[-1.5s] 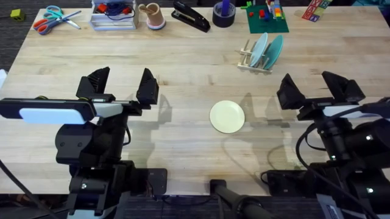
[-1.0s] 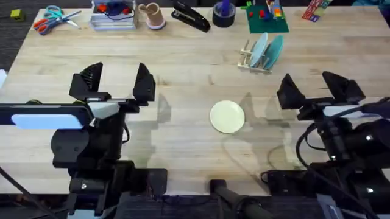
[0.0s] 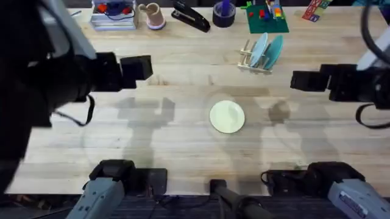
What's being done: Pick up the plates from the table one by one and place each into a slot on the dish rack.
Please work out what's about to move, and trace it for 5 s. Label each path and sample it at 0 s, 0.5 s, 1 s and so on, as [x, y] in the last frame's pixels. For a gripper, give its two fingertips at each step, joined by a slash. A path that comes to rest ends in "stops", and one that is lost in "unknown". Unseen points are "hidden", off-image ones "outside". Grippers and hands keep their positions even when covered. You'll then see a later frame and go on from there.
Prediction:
robot's left gripper: [102, 62]/[140, 61] [123, 74]/[154, 72] [155, 72]/[155, 72] [181, 69]/[181, 69] [198, 86]/[198, 86] [208, 97]/[208, 97] [214, 107]/[214, 107] [219, 109]/[219, 109] [219, 112]/[219, 112] stops
robot's right gripper: [297, 80]/[333, 81] [292, 83]/[326, 84] [292, 83]/[326, 84] [292, 83]/[326, 84] [292, 83]/[326, 84] [292, 83]/[326, 84] [292, 83]/[326, 84] [292, 83]/[326, 84] [292, 83]/[326, 84] [292, 83]/[326, 84] [285, 85]/[317, 90]

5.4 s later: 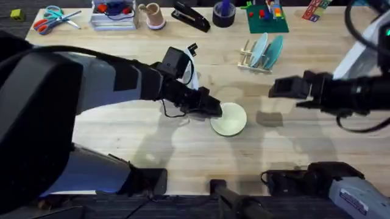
cream plate: [229, 119] [229, 119] [229, 119] [229, 119] [229, 119] [229, 119] [228, 119] [227, 119] [231, 116] [250, 99] [273, 77]
robot's left gripper: [220, 113]/[220, 113] [220, 113]/[220, 113] [220, 113]/[220, 113] [220, 113]/[220, 113] [220, 113]/[220, 113] [220, 113]/[220, 113] [220, 113]/[220, 113] [219, 113]/[219, 113] [219, 113]/[219, 113] [216, 98]/[216, 98] [200, 62]/[200, 62]
robot's right gripper: [273, 95]/[299, 103] [259, 112]/[279, 122] [251, 118]/[269, 127] [248, 115]/[265, 123] [238, 112]/[255, 120] [231, 109]/[247, 117] [227, 114]/[240, 119] [233, 119]/[234, 120] [233, 120]/[234, 120] [249, 109]/[249, 109] [278, 78]/[278, 78]

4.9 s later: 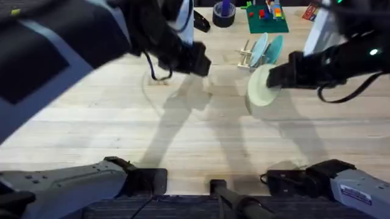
cream plate: [265, 85] [303, 45] [311, 35] [311, 33] [311, 19] [306, 24] [300, 27] [292, 31] [279, 38] [272, 49] [270, 51]
robot's left gripper: [203, 72]/[203, 72] [188, 37]/[188, 37] [178, 28]/[194, 33] [169, 25]/[203, 36] stops
robot's right gripper: [271, 85]/[271, 85] [310, 44]/[310, 44] [313, 34]/[313, 34] [321, 30]/[321, 30] [321, 14]/[321, 14] [316, 17]/[316, 17] [316, 17]/[316, 17] [302, 24]/[302, 24] [285, 29]/[285, 29] [276, 41]/[276, 41] [275, 42]/[275, 42]

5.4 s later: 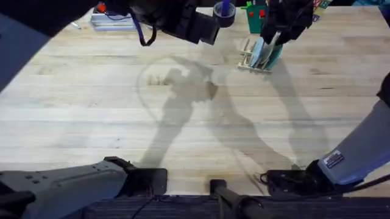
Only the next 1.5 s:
robot's right gripper: [272, 41]/[278, 42] [276, 31]/[287, 32] [279, 29]/[318, 33] [288, 46]/[332, 51]

